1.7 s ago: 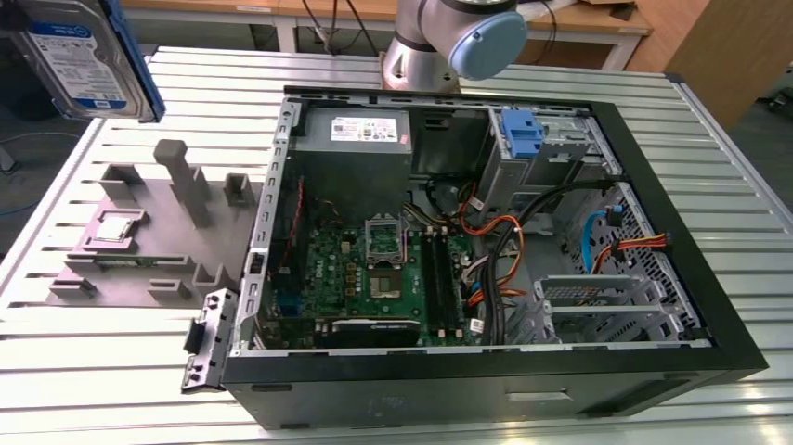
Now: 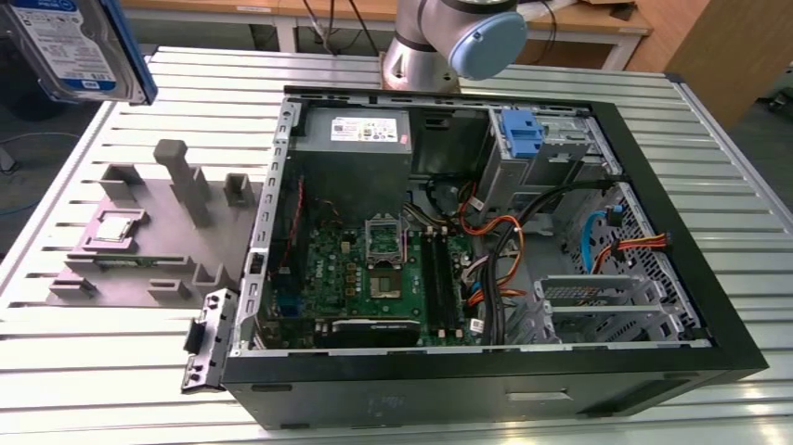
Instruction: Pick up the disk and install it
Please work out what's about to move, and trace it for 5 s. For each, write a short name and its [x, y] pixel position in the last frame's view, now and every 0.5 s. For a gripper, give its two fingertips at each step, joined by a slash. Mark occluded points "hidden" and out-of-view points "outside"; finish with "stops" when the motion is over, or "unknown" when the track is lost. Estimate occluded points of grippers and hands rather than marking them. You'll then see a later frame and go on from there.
gripper: outside/[0, 10] outside outside outside outside outside outside outside outside stops

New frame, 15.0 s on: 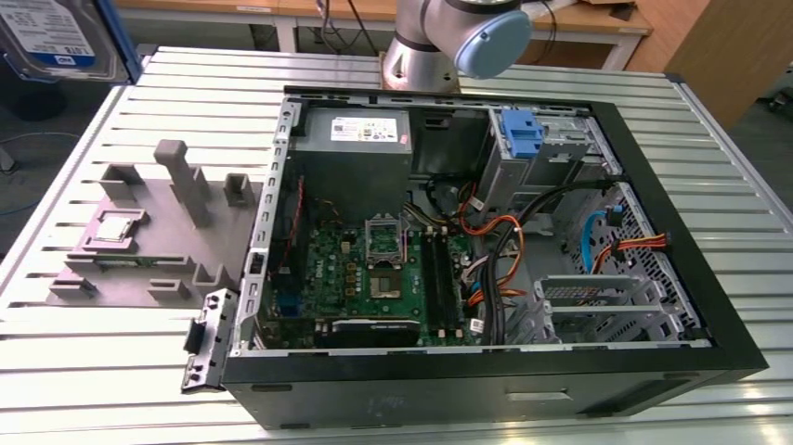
hard disk in blue caddy: [62, 33] [65, 35] [68, 36] [73, 38] [78, 38] [80, 38] [82, 38] [85, 38] [88, 38] stops

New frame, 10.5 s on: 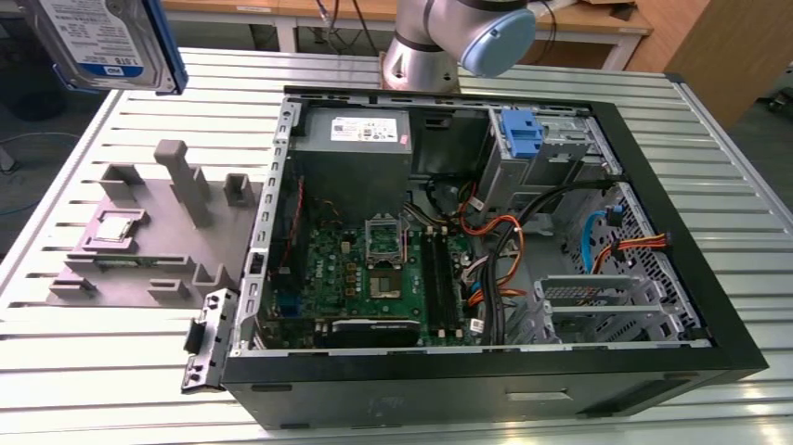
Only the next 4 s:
hard disk in blue caddy: [110, 38] [111, 40] [112, 41] [112, 43] [115, 43] [119, 43] [123, 43] [126, 43] [129, 43]

